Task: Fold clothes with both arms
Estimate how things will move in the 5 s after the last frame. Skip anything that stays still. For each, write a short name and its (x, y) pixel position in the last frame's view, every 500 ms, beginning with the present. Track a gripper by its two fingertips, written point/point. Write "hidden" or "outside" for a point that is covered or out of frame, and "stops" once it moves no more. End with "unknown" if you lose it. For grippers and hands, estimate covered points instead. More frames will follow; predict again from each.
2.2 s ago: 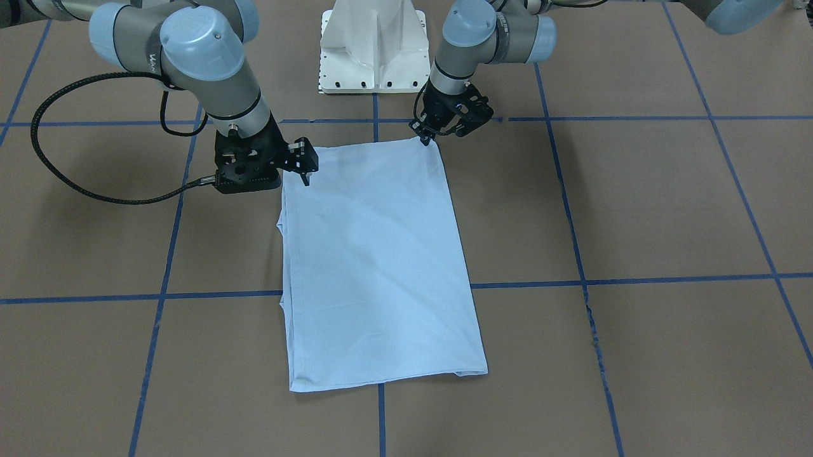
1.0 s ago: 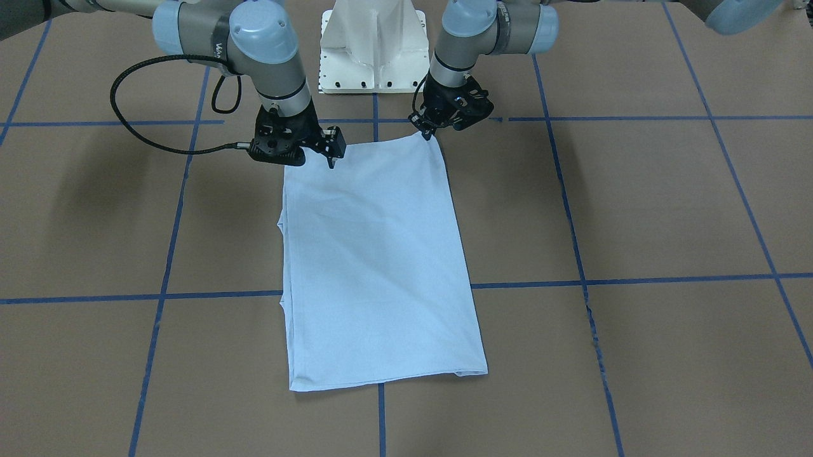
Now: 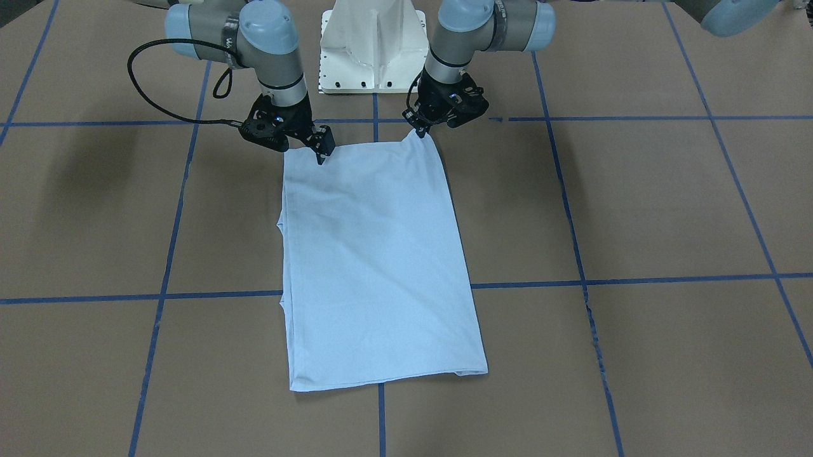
light blue shirt: (373, 261) (373, 261) (373, 261) (373, 261) (373, 260) (372, 259) (371, 257) (371, 250) (375, 233) (379, 224) (383, 215)
robot's left gripper: (421, 135)/(420, 136) (418, 135)/(417, 135) (418, 135)/(417, 136) (418, 135)/(417, 136) (418, 135)/(417, 135) (418, 135)/(417, 135) (418, 135)/(417, 135) (418, 132)/(417, 133) (421, 98)/(419, 98) (422, 74)/(421, 74) (435, 103)/(434, 103)
robot's right gripper: (320, 162)/(283, 149) (313, 161)/(277, 148) (315, 158)/(279, 145) (316, 157)/(280, 144) (314, 157)/(285, 146) (310, 156)/(293, 150) (302, 155)/(302, 155) (309, 152)/(308, 152) (315, 127)/(315, 127) (322, 96)/(321, 96) (322, 124)/(321, 124)

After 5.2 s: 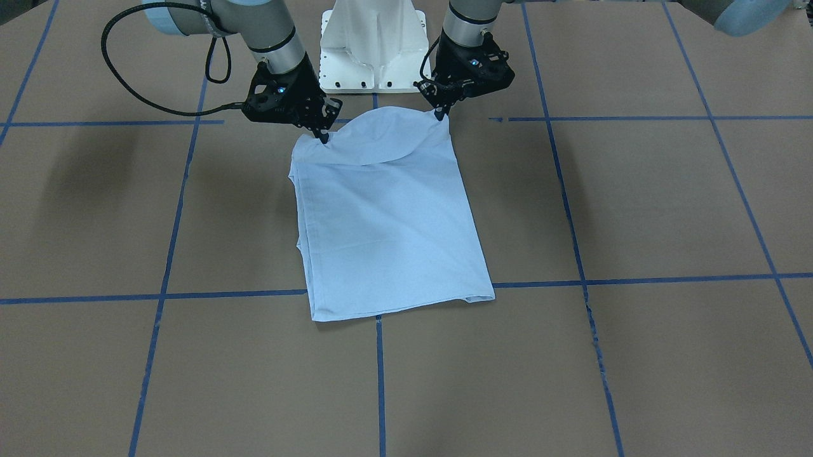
light blue shirt: (385, 212) (391, 236) (393, 248) (392, 253) (390, 257) stops
robot's left gripper: (441, 119)/(439, 120) (451, 175)/(449, 176) (459, 203)/(457, 204) (476, 258)/(473, 259) (518, 287)/(489, 303) (550, 278)/(508, 292) (661, 277)/(613, 282) (812, 254)/(756, 249) outside/(809, 203) outside/(812, 195) outside
robot's right gripper: (324, 141)/(323, 141) (339, 204)/(338, 204) (342, 236)/(341, 236) (346, 284)/(345, 284) (332, 334)/(302, 323) (294, 348)/(246, 332) (147, 342)/(89, 338) outside outside outside outside

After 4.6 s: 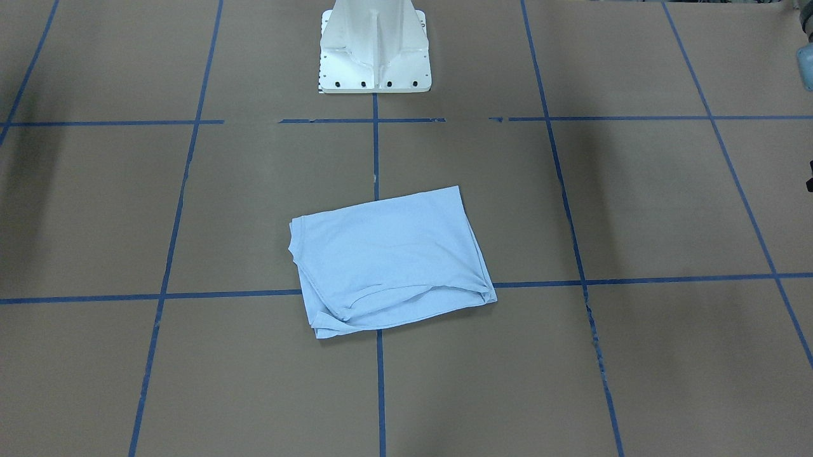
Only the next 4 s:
robot's left gripper: outside/(809, 188) outside outside outside outside stops

